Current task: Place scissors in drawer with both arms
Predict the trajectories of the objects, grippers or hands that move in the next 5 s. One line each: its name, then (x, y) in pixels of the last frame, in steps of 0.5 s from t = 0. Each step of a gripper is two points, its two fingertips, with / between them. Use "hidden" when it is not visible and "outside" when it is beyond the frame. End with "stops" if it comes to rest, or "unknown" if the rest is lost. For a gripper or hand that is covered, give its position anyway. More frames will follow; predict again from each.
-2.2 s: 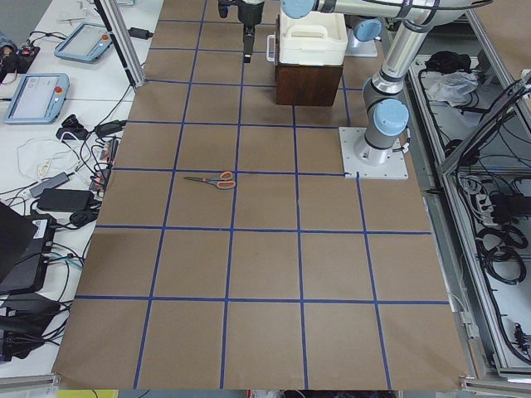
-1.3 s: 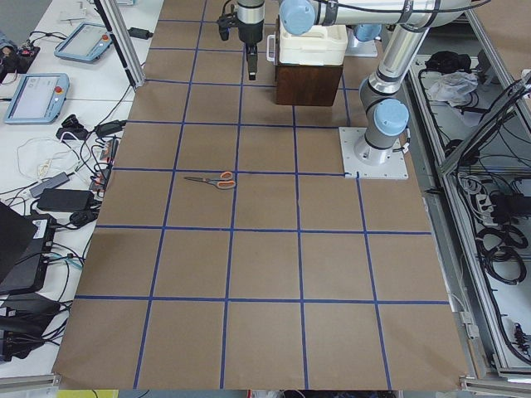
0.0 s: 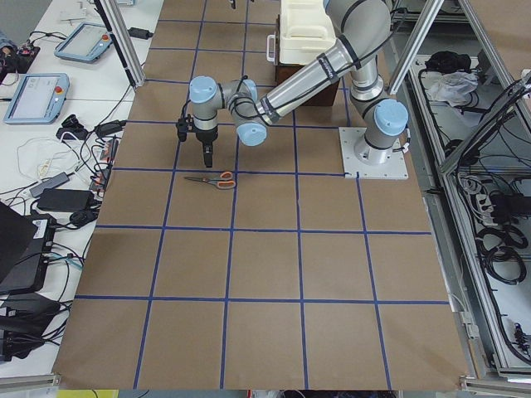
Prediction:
orange-handled scissors: (214, 180) (214, 180) (214, 180) (214, 180) (214, 180) (214, 179) (214, 174) (222, 140) (230, 105) (238, 77) (245, 62)
robot's left gripper: (208, 168)/(207, 151) (203, 184)/(204, 166) (210, 187)/(212, 168) (211, 189)/(213, 171) (211, 187)/(212, 177) (211, 185)/(211, 178) (209, 182)/(210, 176) (211, 163)/(212, 156) (222, 116)/(223, 109) (234, 78)/(234, 72) (241, 59)/(241, 54)
robot's right gripper: (235, 12)/(253, 6) (242, 35)/(261, 29) (246, 45)/(265, 39) (249, 50)/(267, 44) (252, 52)/(270, 45) (253, 54)/(271, 46) (253, 56)/(271, 47) (254, 57)/(271, 48) (255, 59)/(273, 50) (255, 60)/(272, 51) (247, 60)/(265, 52)

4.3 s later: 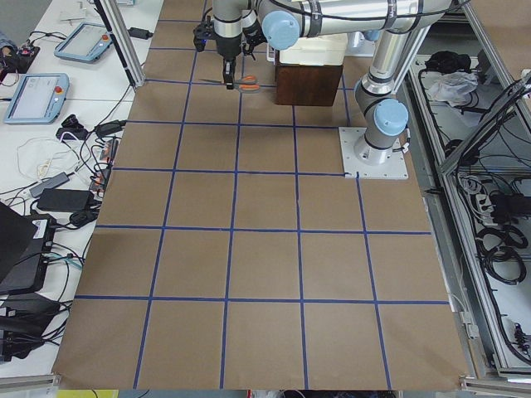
orange-handled scissors: (236, 83) (243, 67) (250, 52) stops
wooden drawer with white handle: (295, 54) (292, 54) (288, 54) (283, 54) (278, 54) (273, 54) (268, 54) (264, 54) (260, 54) stops
robot's left gripper: (230, 92)/(231, 86) (239, 62)/(239, 57) (243, 58)/(243, 53) stops
robot's right gripper: (256, 59)/(273, 51) (250, 60)/(267, 52) (244, 59)/(261, 52) (239, 60)/(256, 52) (233, 60)/(251, 53) (229, 60)/(246, 53) (225, 58)/(242, 51) (221, 58)/(238, 51) (218, 58)/(235, 51) stops

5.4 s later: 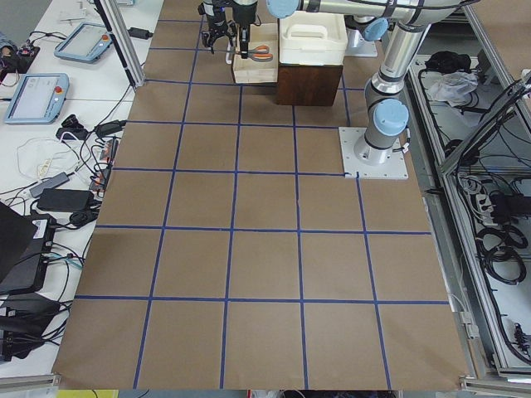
robot's left gripper: (244, 59)/(245, 54) (244, 60)/(245, 55) (245, 59)/(248, 54) (247, 58)/(253, 55) (248, 54)/(256, 52) (244, 51)/(251, 51) (247, 41)/(254, 40) (252, 38)/(259, 38) (255, 42)/(261, 42) (259, 48)/(265, 47) (260, 49)/(266, 48)
robot's right gripper: (215, 48)/(233, 41) (217, 21)/(234, 13) outside outside outside outside outside outside outside stops

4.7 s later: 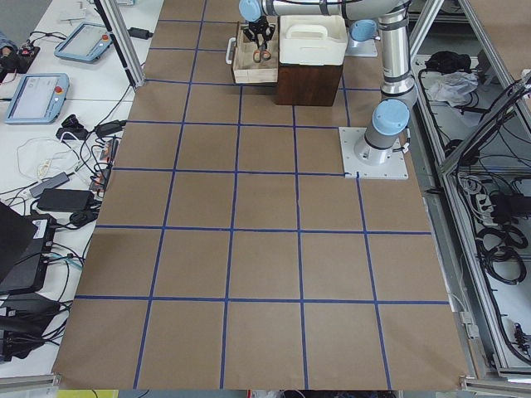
robot's left gripper: (260, 49)/(266, 48) (257, 48)/(269, 47) (250, 40)/(270, 39) (249, 28)/(269, 25) (252, 20)/(270, 9) (242, 28)/(248, 12) (240, 47)/(240, 30) (246, 55)/(243, 38) stops

